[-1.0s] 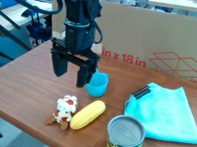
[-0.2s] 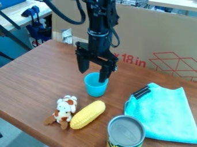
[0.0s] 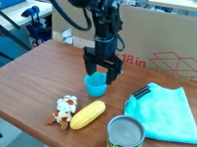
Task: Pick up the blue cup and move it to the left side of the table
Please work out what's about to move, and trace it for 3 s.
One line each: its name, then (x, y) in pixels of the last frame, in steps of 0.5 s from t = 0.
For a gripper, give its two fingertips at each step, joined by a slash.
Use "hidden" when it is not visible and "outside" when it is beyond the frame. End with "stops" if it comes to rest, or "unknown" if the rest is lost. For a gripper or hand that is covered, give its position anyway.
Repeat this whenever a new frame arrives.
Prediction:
blue cup: (96, 84) (96, 84) (95, 84) (85, 72) (68, 48) (24, 52) (9, 68)
black robot gripper: (92, 74)/(109, 83) (94, 80)/(110, 87) (93, 88)/(104, 93) (87, 76)/(93, 79) (73, 52)/(75, 54) (29, 54)/(32, 56) (15, 69)/(18, 70)

